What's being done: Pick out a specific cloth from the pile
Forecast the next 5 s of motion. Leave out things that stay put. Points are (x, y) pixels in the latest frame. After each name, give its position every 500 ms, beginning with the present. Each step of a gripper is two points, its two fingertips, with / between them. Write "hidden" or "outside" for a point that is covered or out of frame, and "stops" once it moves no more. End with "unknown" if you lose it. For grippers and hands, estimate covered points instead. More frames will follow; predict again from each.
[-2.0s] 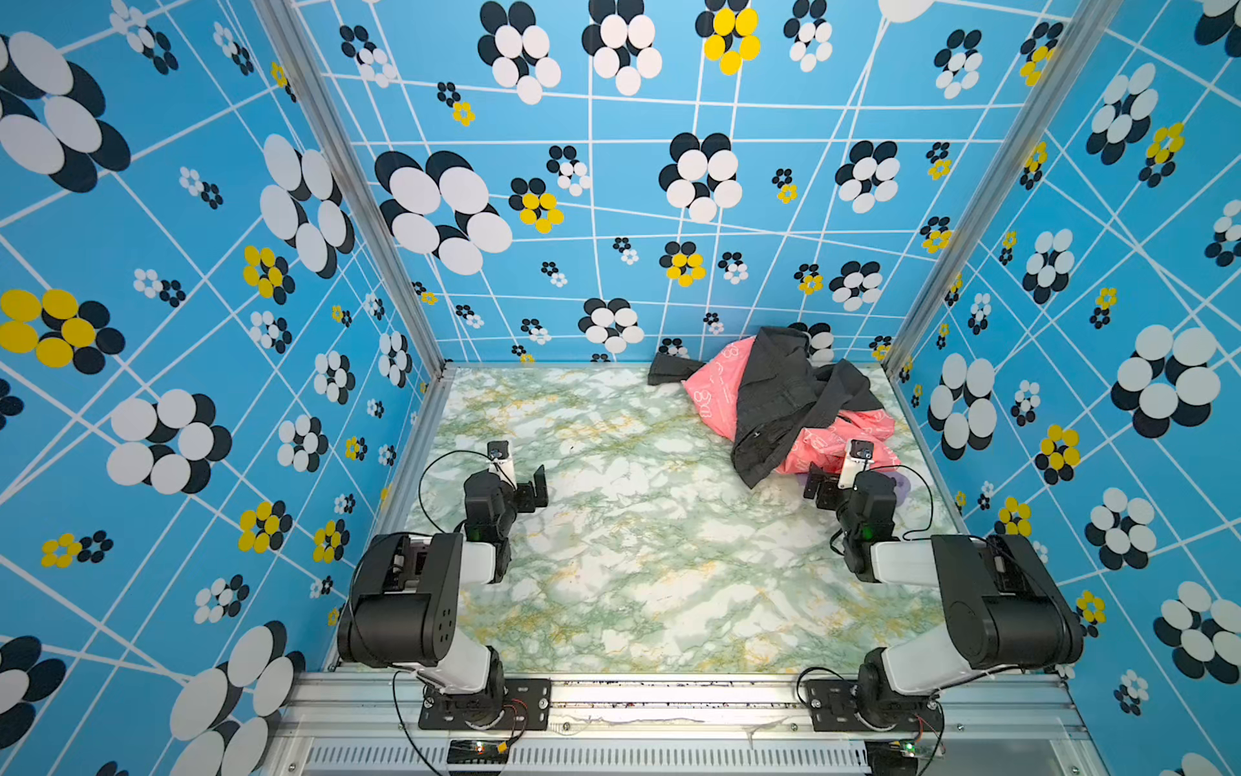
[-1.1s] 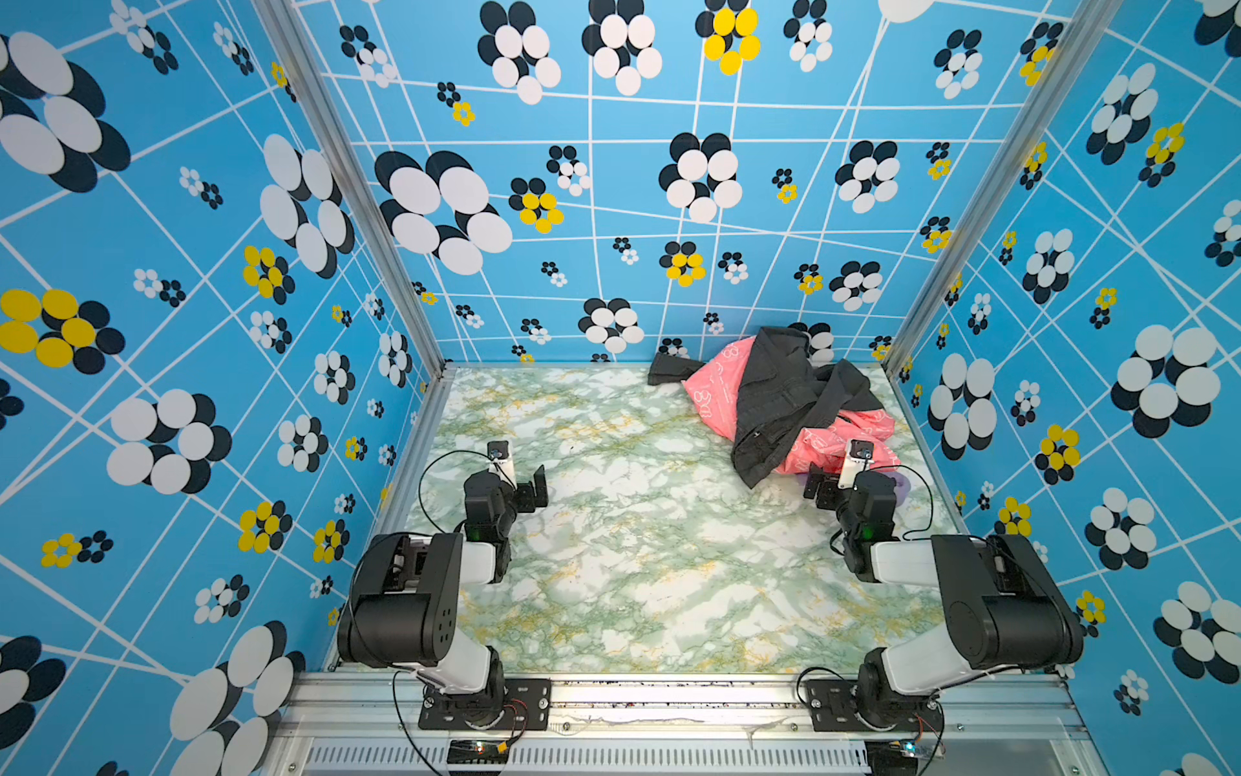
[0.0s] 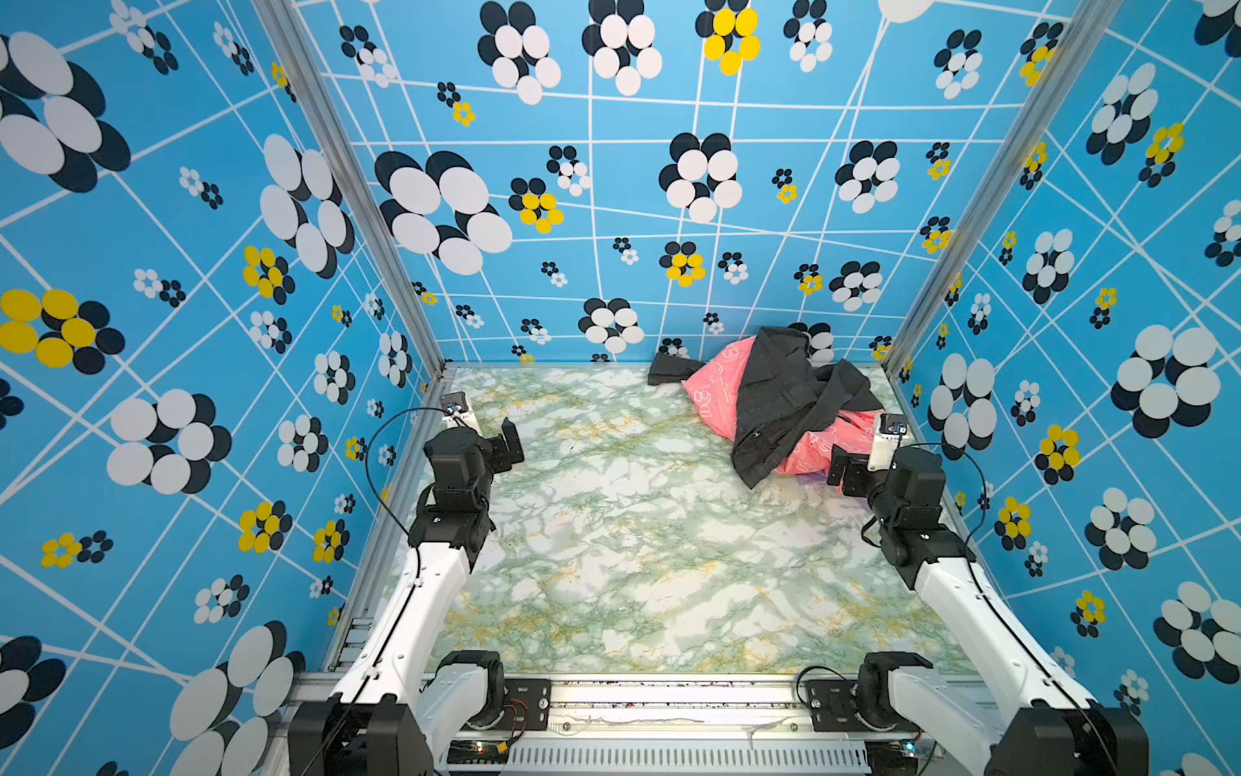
purple T-shirt: (853, 471) (853, 471) (853, 471) (853, 471) (853, 471) (853, 471) (853, 470) (853, 465) (853, 454) (857, 443) (879, 437)
robot's left gripper: (453, 431)/(506, 420) (464, 447)/(512, 430) (500, 451)/(543, 435) (517, 452)/(556, 434) (527, 450)/(563, 432) (528, 439)/(565, 423) (522, 437)/(560, 421) (514, 439)/(555, 422) (513, 440)/(553, 421) (521, 432)/(559, 413) (527, 433)/(564, 414)
robot's right gripper: (834, 447)/(888, 451) (873, 441)/(929, 459) (920, 469)/(948, 507) (911, 499)/(918, 527) (897, 494)/(900, 519) (891, 488)/(893, 513) (885, 493)/(886, 504) (894, 481)/(894, 481) (905, 442)/(905, 443) (917, 402)/(917, 403) (939, 374)/(939, 375)

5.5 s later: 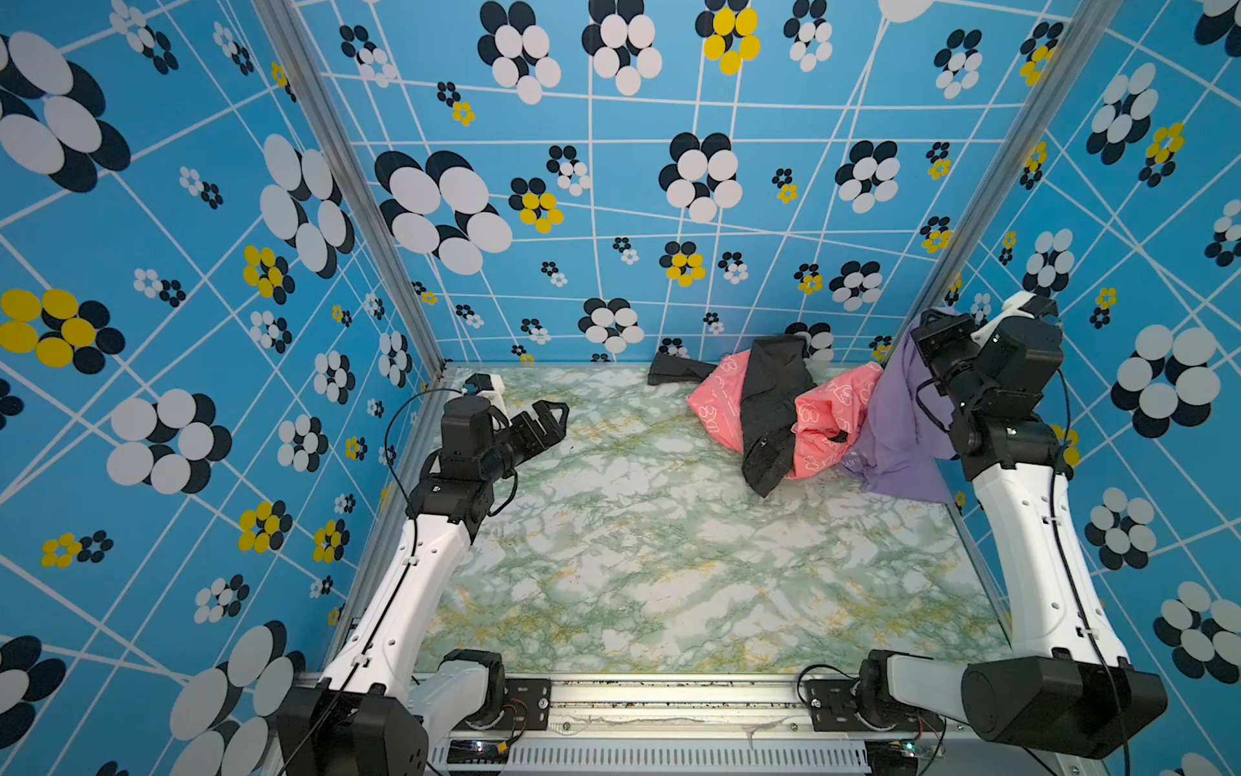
purple T-shirt: (900, 431) (830, 440) (796, 463) (791, 475) (791, 475) (791, 475) (798, 475) (821, 467) (822, 442) (745, 452) (707, 479)
robot's right gripper: (926, 312)/(926, 312) (775, 308)/(776, 308) (670, 417)/(706, 408) (796, 393)/(835, 411) (851, 463)/(867, 488) (837, 470)/(842, 482) (859, 457)/(859, 458) (896, 396)/(896, 396) (842, 317)/(843, 318) (693, 335)/(694, 335) (637, 419)/(667, 401)

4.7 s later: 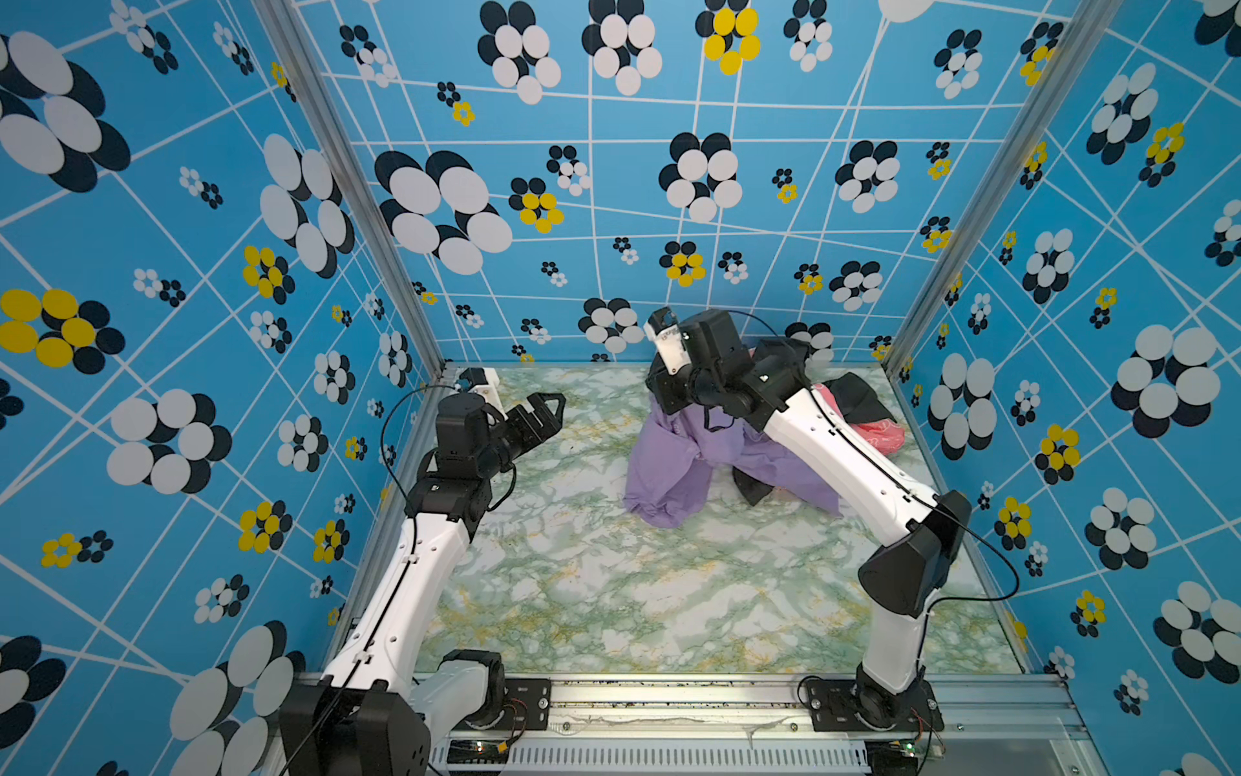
purple T-shirt: (714, 456) (706, 479) (706, 476) (706, 481) (706, 481) (704, 477) (685, 434) (576, 375) (512, 352) (527, 375) (556, 407)
robot's left gripper: (529, 417)/(562, 397) (555, 409)/(590, 395) (634, 428)/(672, 424) (677, 451)/(705, 447) (682, 477)/(696, 474) (686, 467)/(686, 467) (640, 333)/(640, 333) (539, 237)/(539, 237) (497, 228)/(498, 228) (532, 260)/(532, 260) (536, 340)/(537, 339)
robot's right gripper: (648, 383)/(660, 377) (653, 409)/(687, 391) (713, 386)/(761, 381) (754, 401)/(804, 409) (764, 402)/(815, 413) (770, 405)/(821, 417) (773, 398)/(823, 410) (765, 397)/(814, 409) (758, 385)/(806, 397) (752, 386)/(799, 399) (750, 388)/(796, 400)

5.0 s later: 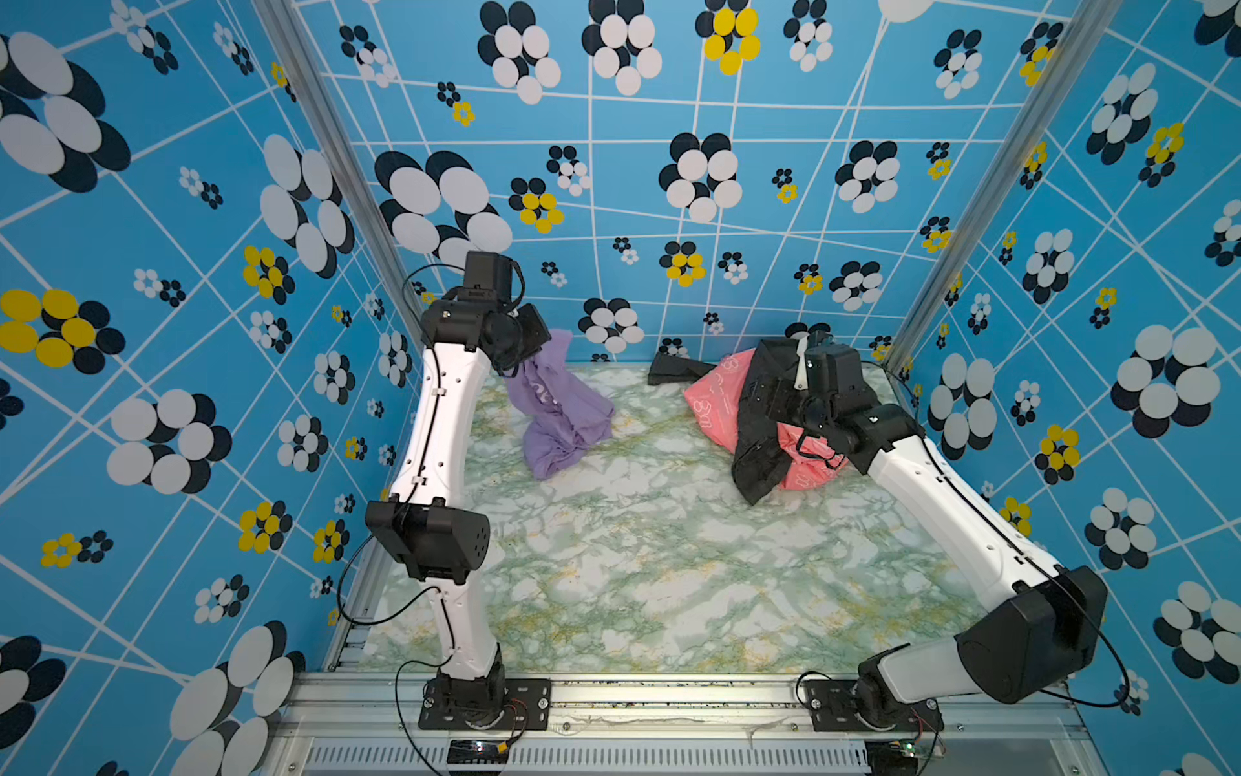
purple T-shirt: (556, 407) (555, 438) (556, 477) stops
robot's left gripper: (536, 340)/(537, 339) (531, 461)/(531, 461) (535, 543)/(550, 533) (526, 456)/(566, 428) (541, 441)/(576, 414) (548, 460)/(579, 433) (527, 415)/(563, 390) (470, 445)/(519, 429) (453, 474)/(501, 458) (470, 468)/(516, 458) (483, 467)/(529, 462)
robot's right gripper: (750, 388)/(796, 400) (745, 395)/(790, 408) (735, 404)/(778, 416) (728, 405)/(770, 415) (730, 402)/(773, 410) (733, 402)/(776, 410) (741, 411)/(784, 420) (791, 446)/(839, 457) (815, 482)/(865, 490) (811, 470)/(860, 477) (802, 461)/(851, 464)

